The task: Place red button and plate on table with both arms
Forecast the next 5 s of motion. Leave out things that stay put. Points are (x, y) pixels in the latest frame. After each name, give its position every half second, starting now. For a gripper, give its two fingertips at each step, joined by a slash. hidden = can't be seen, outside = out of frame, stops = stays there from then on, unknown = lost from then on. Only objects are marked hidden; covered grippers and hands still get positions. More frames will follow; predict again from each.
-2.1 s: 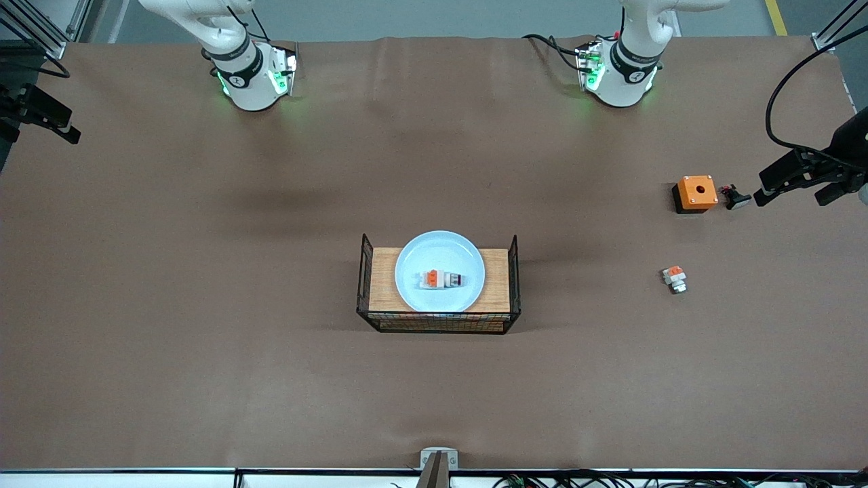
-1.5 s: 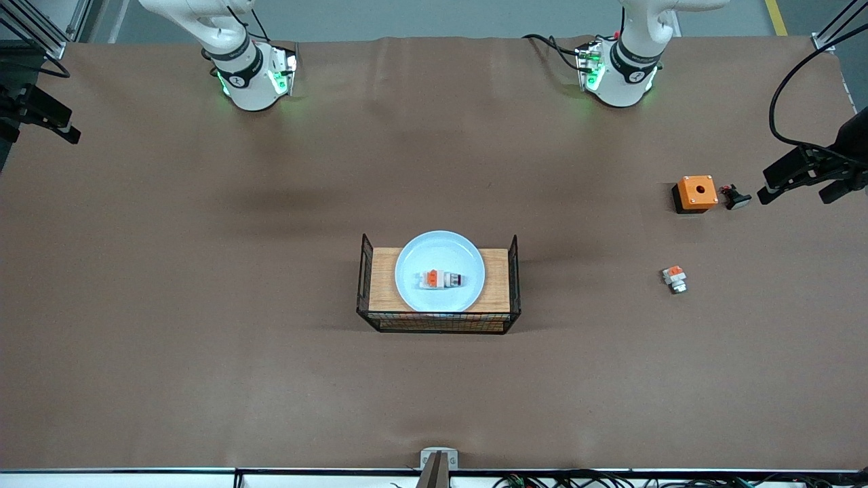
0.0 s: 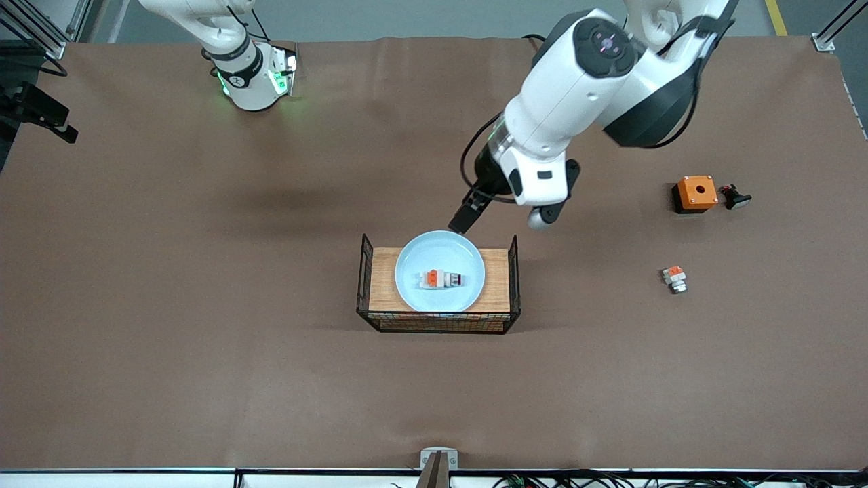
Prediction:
red push button with white and orange body: (442, 279) (442, 279) (442, 279) (442, 279) (442, 279) (442, 279) (442, 278) (442, 276) (443, 276) (488, 256) (548, 248)
robot's left gripper: (452, 230)/(474, 194) (440, 255)/(447, 213) (447, 272)/(446, 229) (446, 281)/(445, 239) (445, 296)/(441, 255) (439, 292)/(437, 253) (441, 291)/(439, 260) (439, 285)/(438, 268) (437, 290)/(436, 271) (474, 269)/(476, 250) (561, 244)/(573, 229)
robot's right gripper: (16, 137)/(74, 138) (17, 145)/(74, 147) (57, 196)/(109, 199) (55, 204)/(106, 208) (61, 201)/(110, 211) (75, 197)/(122, 214) (111, 193)/(154, 217) (159, 186)/(198, 215) (249, 163)/(280, 198) (324, 158)/(344, 197) (403, 175)/(413, 212)

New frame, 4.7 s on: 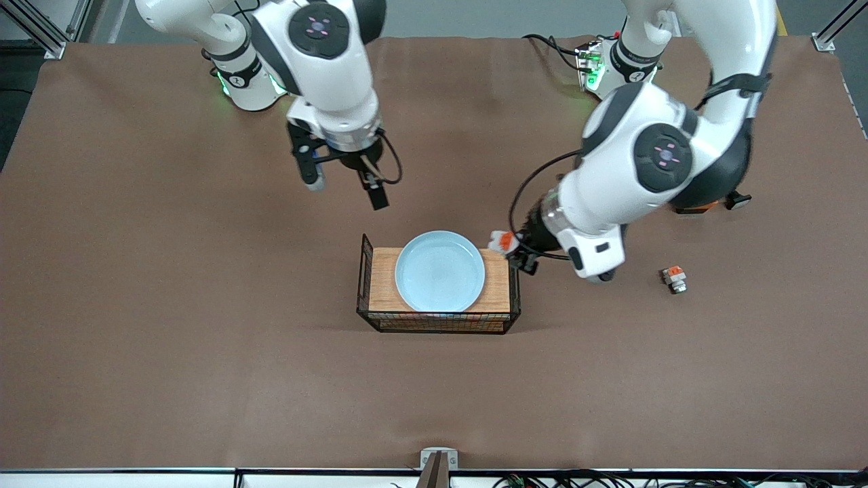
red push button with white and orange body: (517, 245) (571, 249) (626, 253) (625, 261) (621, 269) (617, 277) stops
light blue plate: (439, 271) (439, 271) (439, 271) (439, 271) (439, 271) (439, 270) (438, 263) (436, 256) (428, 242) (354, 229) (256, 245)
robot's left gripper: (509, 258)/(516, 240) (589, 242)/(605, 231) (618, 259)/(635, 254) (621, 269)/(638, 268) (615, 276)/(631, 276) (609, 278)/(625, 278) (609, 282)/(641, 283) (650, 274)/(694, 273) (706, 249)/(756, 245) (726, 226)/(778, 220) (735, 223)/(787, 216)
robot's right gripper: (364, 166)/(379, 205) (418, 186)/(425, 223) (434, 210)/(438, 246) (435, 221)/(439, 257) (431, 227)/(434, 262) (437, 232)/(441, 258) (444, 239)/(445, 242) (441, 229)/(441, 231) (423, 196)/(424, 198) (342, 176)/(343, 177) (216, 215)/(218, 216)

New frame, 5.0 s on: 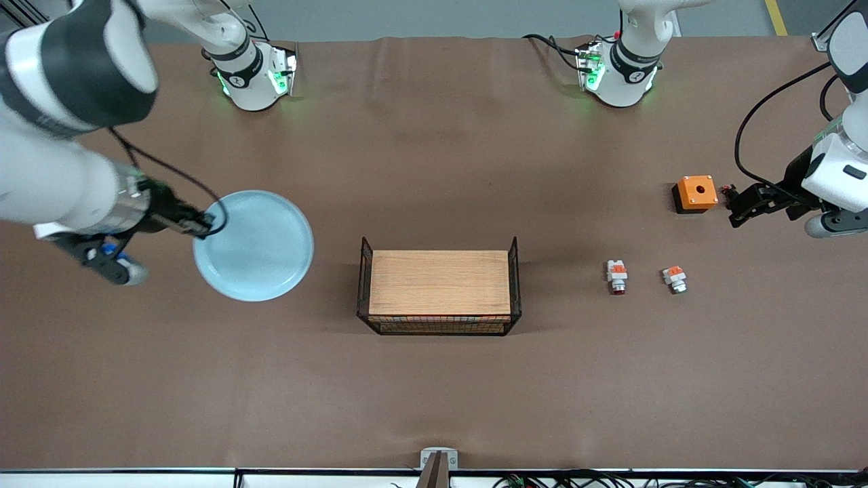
light blue plate: (254, 245) (194, 272) (160, 287) (179, 284) (193, 284) (200, 285) stops
robot's left gripper: (735, 223)/(787, 216) (739, 220)/(792, 214) (758, 218)/(813, 209) (769, 214)/(825, 205) (779, 210)/(836, 202) (778, 211)/(835, 202) stops
robot's right gripper: (214, 216)/(215, 217) (132, 269)/(134, 270) (120, 281)/(121, 281) (147, 276)/(148, 276) (162, 279)/(163, 280) (168, 279)/(169, 279) (160, 281)/(172, 282) (140, 286)/(168, 286) (107, 255)/(146, 255) (68, 220)/(114, 223) (72, 214)/(123, 216)

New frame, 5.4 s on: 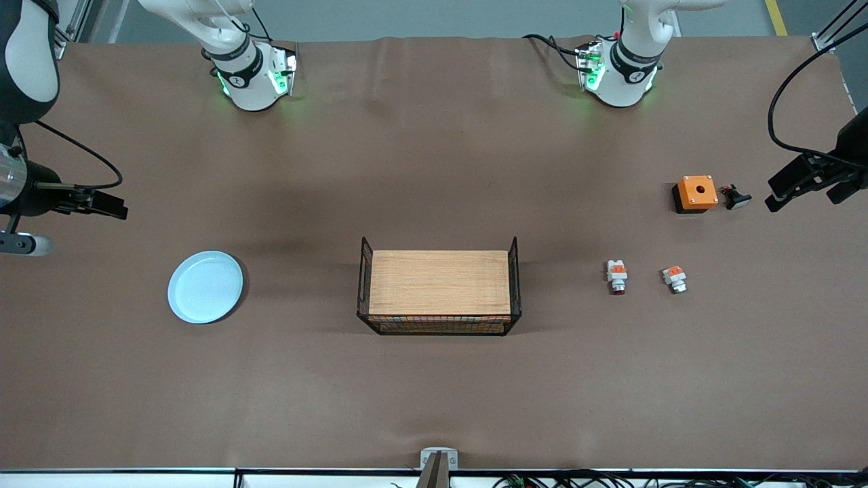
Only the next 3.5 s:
robot's right gripper: (72, 209)/(124, 214) (46, 209)/(102, 213) (26, 182)/(85, 186) (19, 159)/(79, 164) (14, 153)/(74, 157) (18, 150)/(75, 154) stops

